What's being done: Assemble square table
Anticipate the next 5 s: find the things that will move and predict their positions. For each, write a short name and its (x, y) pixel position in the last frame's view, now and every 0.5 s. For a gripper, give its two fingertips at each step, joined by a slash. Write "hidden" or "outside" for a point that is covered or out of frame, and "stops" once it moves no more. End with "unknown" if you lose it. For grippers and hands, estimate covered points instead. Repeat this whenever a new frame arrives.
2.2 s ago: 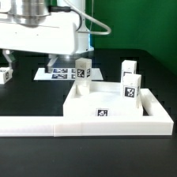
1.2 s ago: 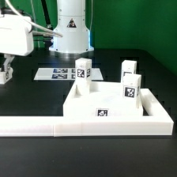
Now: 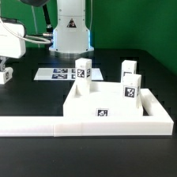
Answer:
white table leg: (5, 75) (5, 75) (5, 75) (5, 75) (5, 75) (4, 75) (6, 73) (13, 63) (17, 58) (22, 57) (26, 58)
gripper: outside outside/(2, 70) outside/(1, 71) outside/(9, 71) outside/(12, 73) outside/(9, 74) outside/(7, 73) (9, 62)/(19, 63) (9, 59)/(20, 60) (17, 58)/(28, 59) (17, 58)/(30, 59)

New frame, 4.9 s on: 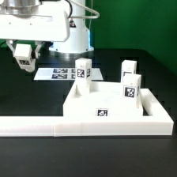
white table leg: (25, 57) (29, 60) (41, 58) (46, 59) (63, 62) (67, 65) (75, 68) (74, 70) (74, 72) (74, 73) (74, 75)
gripper: (20, 57)/(32, 58) (24, 60)/(36, 61) (35, 58)/(49, 59) (37, 58)/(50, 59) (59, 63)/(73, 63) (56, 63)/(70, 64) (67, 67)/(82, 69) (65, 69)/(80, 70) (59, 71)/(73, 72) (66, 72)/(81, 73) (66, 74)/(81, 74)

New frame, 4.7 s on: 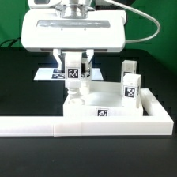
white table leg: (73, 73) (75, 76) (76, 81) (76, 85) (75, 85) (73, 85) stops
gripper: (66, 73)/(80, 73) (68, 76)/(82, 76) (68, 80)/(82, 80) (69, 85)/(83, 85) (69, 85)/(83, 85) (66, 85)/(86, 86) (55, 80)/(86, 81) (47, 66)/(79, 67) (53, 68)/(86, 65) (54, 75)/(85, 71) (60, 76)/(80, 74)

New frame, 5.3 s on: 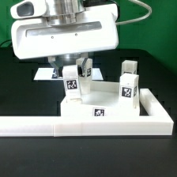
white table leg: (72, 85) (76, 85) (79, 86) (83, 87) (87, 88) (87, 88) (87, 88) (87, 88) (87, 88) (88, 89) (95, 90)
white square tabletop with legs: (102, 100) (104, 100) (102, 99) (100, 99) (98, 99) (98, 99) (98, 99) (98, 99) (98, 99) (97, 99) (94, 99)
gripper: (63, 76)/(77, 74) (67, 76)/(81, 75) (76, 77)/(89, 77) (84, 78)/(92, 79) (77, 80)/(97, 82) (74, 83)/(104, 82) (72, 83)/(104, 80) (70, 84)/(100, 80) (78, 83)/(92, 81) (77, 83)/(91, 82) (86, 83)/(100, 83)

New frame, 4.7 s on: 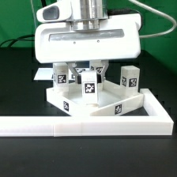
white table leg: (90, 90) (98, 91) (102, 91) (102, 92) (102, 92) (102, 92) (102, 92) (102, 92) (105, 92) (114, 92) (117, 92)
gripper: (81, 83)/(95, 82) (93, 84)/(106, 84) (97, 84)/(110, 85) (92, 84)/(122, 84) (83, 85)/(115, 82) (85, 86)/(115, 81) (87, 85)/(114, 80) (94, 84)/(107, 82) (96, 84)/(111, 83) (108, 83)/(121, 83) (114, 82)/(126, 84)

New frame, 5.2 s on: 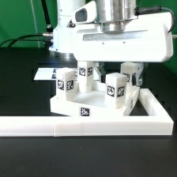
white table leg: (116, 92) (116, 92) (116, 92) (116, 92) (116, 92) (117, 92) (121, 92) (126, 92) (127, 92) stops
white square tabletop with legs: (96, 100) (96, 100) (96, 100) (96, 100) (96, 100) (97, 100) (99, 100) (101, 100) stops
gripper: (110, 83)/(131, 84) (104, 84)/(137, 83) (104, 85)/(135, 82) (103, 86)/(129, 82) (110, 86)/(122, 83) (108, 85)/(122, 84) (115, 85)/(129, 85) (123, 84)/(136, 85) (119, 83)/(143, 85) (119, 83)/(152, 82) (115, 84)/(146, 81)

